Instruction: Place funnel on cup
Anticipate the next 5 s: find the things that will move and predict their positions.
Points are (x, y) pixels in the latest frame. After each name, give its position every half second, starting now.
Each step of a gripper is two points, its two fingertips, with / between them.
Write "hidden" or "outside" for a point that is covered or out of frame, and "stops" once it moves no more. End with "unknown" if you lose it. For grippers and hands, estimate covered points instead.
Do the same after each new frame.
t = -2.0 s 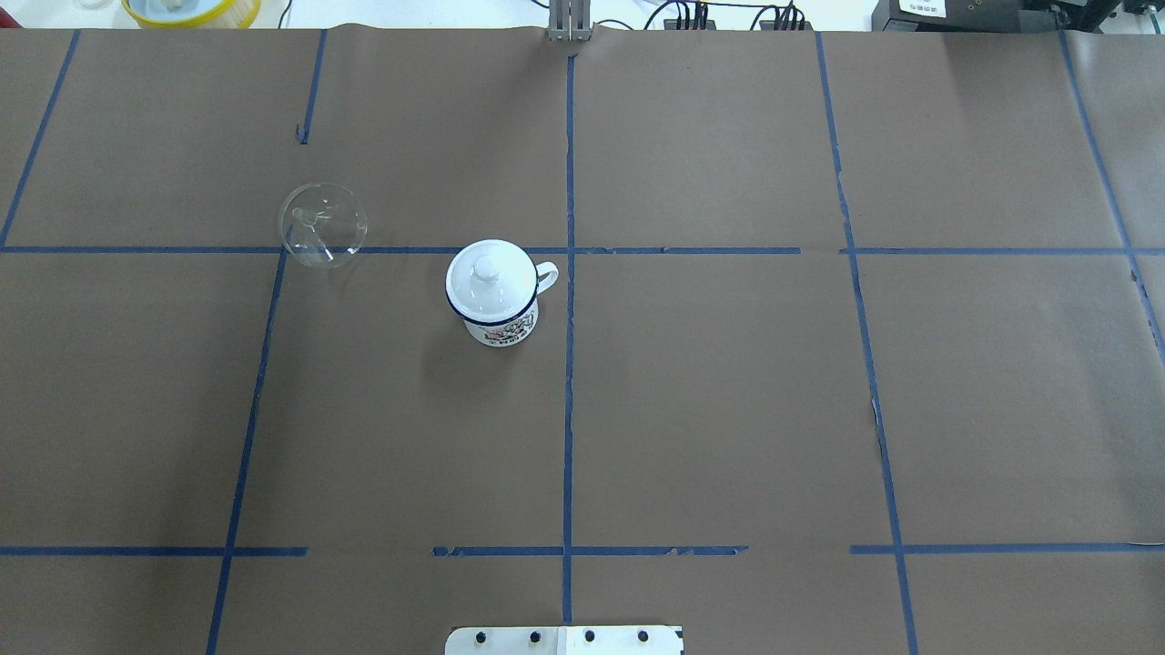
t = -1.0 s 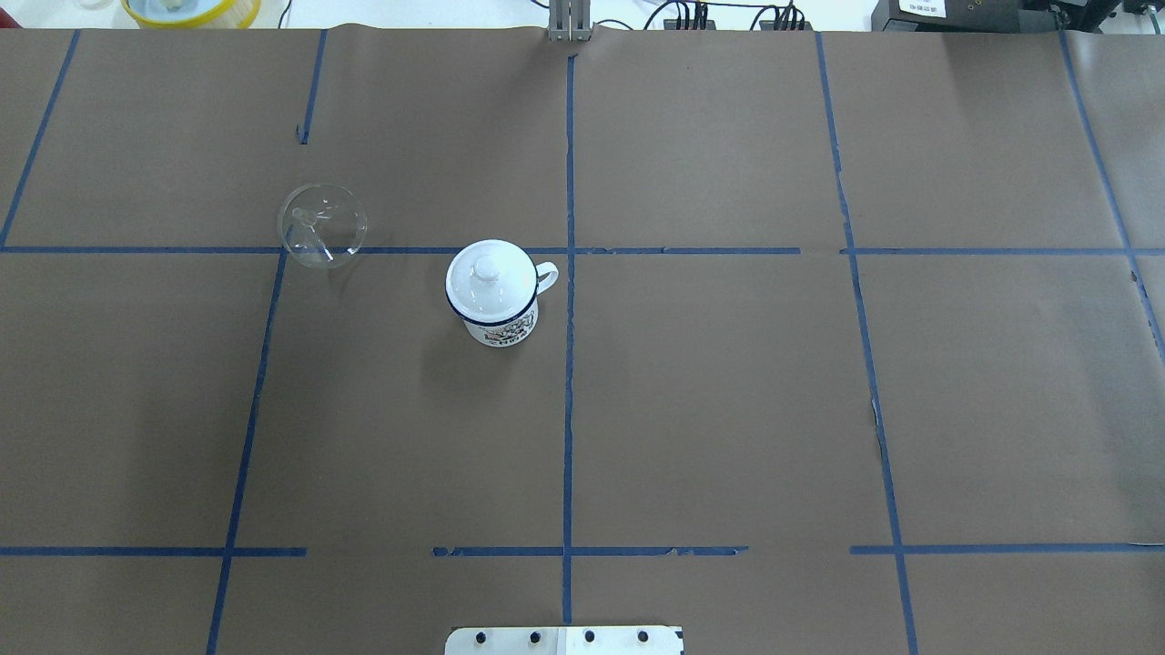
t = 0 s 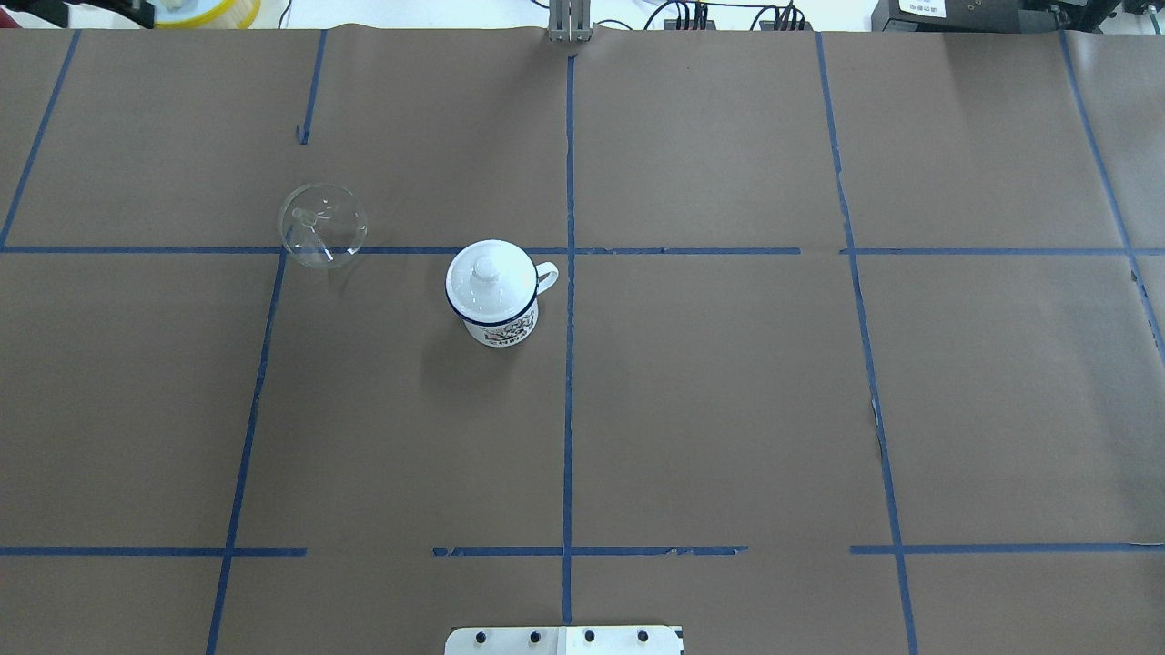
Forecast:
robot's left gripper: (67, 18)/(146, 19) (309, 97)/(392, 75) (427, 181)/(504, 162) (448, 235)/(522, 221) (441, 246)/(516, 233) (446, 254)/(519, 237) (455, 274)/(527, 257) (458, 276)/(520, 262) (461, 275)/(516, 263) (476, 274)/(503, 267) (466, 273)/(496, 266)

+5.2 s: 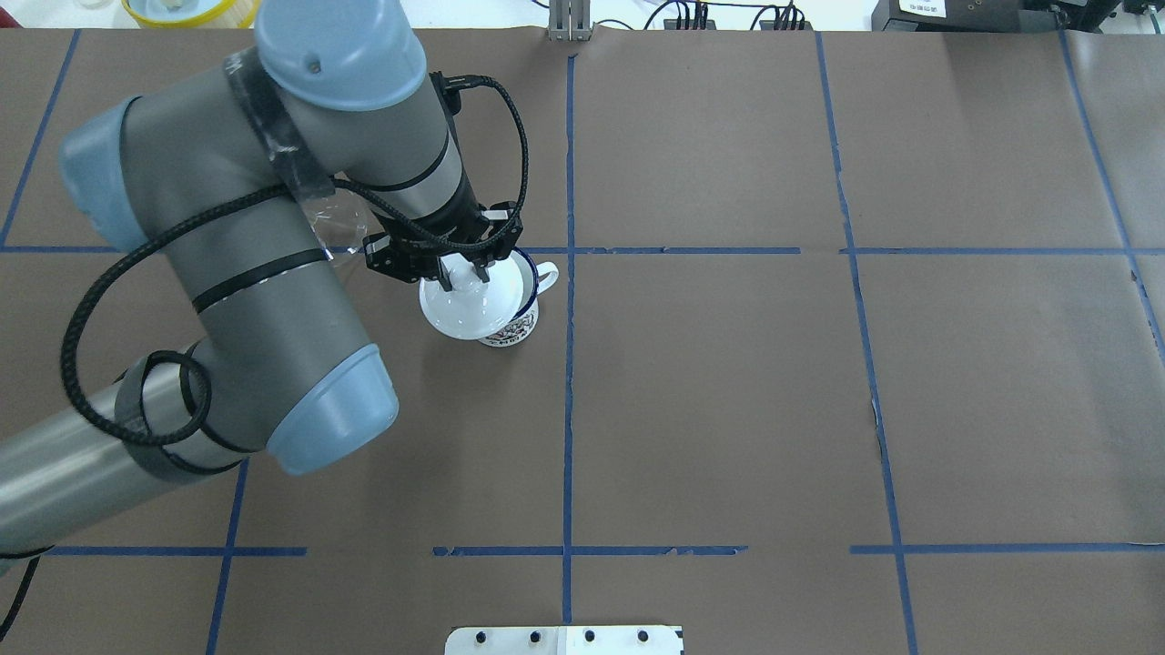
white lid with knob: (470, 293) (463, 373) (455, 421) (453, 429) stops
robot's left gripper: (453, 286)/(484, 279) (449, 375)/(478, 367) (437, 420)/(464, 413) (437, 430)/(463, 423) (434, 431)/(464, 424) (396, 382)/(470, 365) (321, 265)/(394, 231) (313, 237)/(348, 170) (322, 235)/(323, 166) (314, 223)/(304, 160) (317, 213)/(306, 155)

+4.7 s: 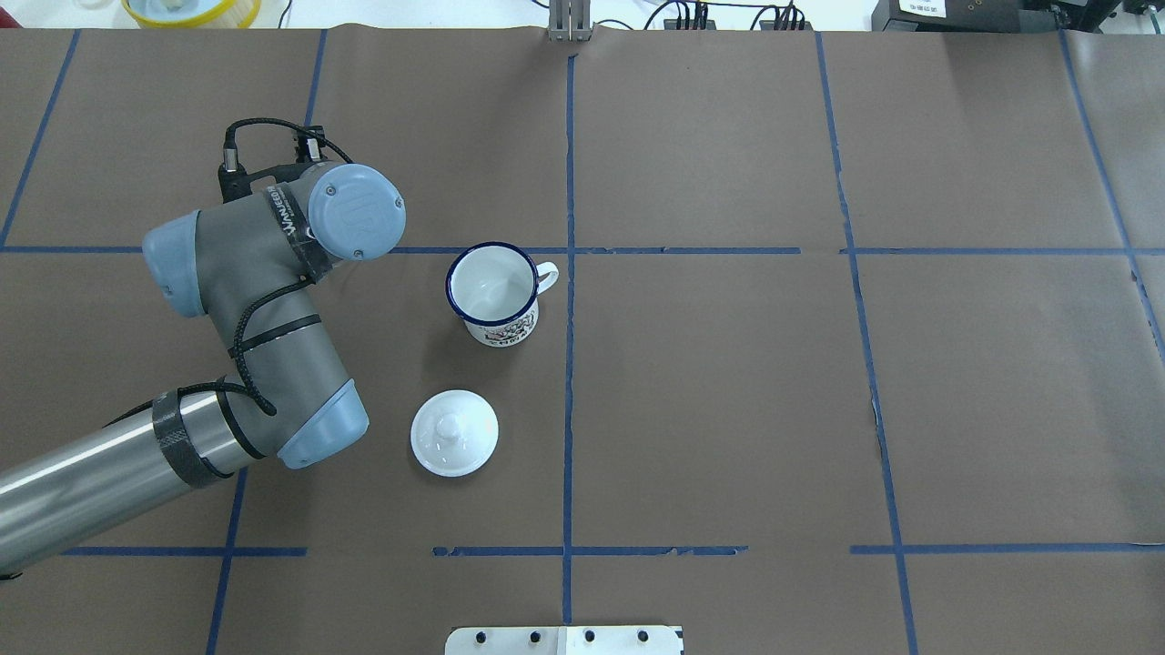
clear glass funnel: hidden hidden hidden hidden (346, 167) (379, 160) (400, 172) (399, 198) (397, 206) (399, 236) (447, 235)
robot's left gripper: (315, 219)/(304, 157) (319, 211)/(308, 157) (316, 195)/(311, 170) (318, 156)/(317, 153) (343, 112)/(344, 109) (394, 107)/(395, 104) (421, 117)/(422, 113) (427, 148)/(429, 145) (431, 158)/(433, 154) (442, 190)/(445, 188) (495, 199)/(498, 197)

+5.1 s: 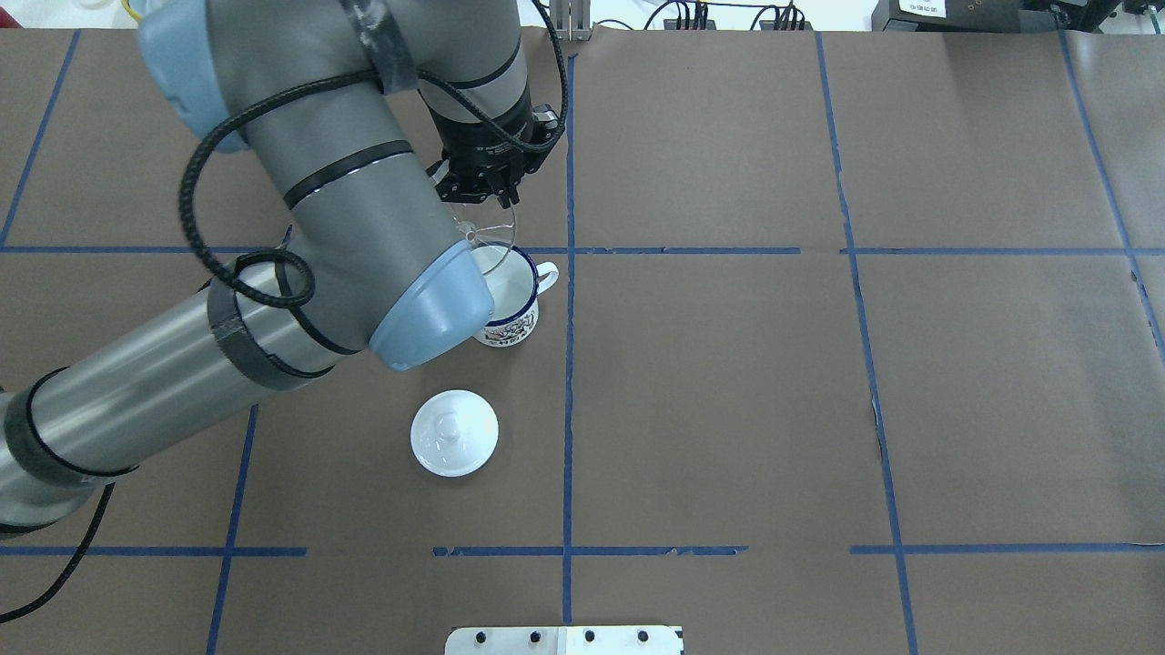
clear glass funnel: (457, 235) (478, 235) (485, 239) (488, 250) (490, 269) (490, 278) stops
robot's left gripper: (505, 201)/(507, 199) (523, 204)/(526, 203) (527, 214)/(530, 212) (532, 222)/(535, 221) (538, 274)/(541, 273) (526, 289)/(541, 283) (497, 288)/(565, 262) (400, 269)/(482, 254) (169, 176)/(255, 186) outside outside

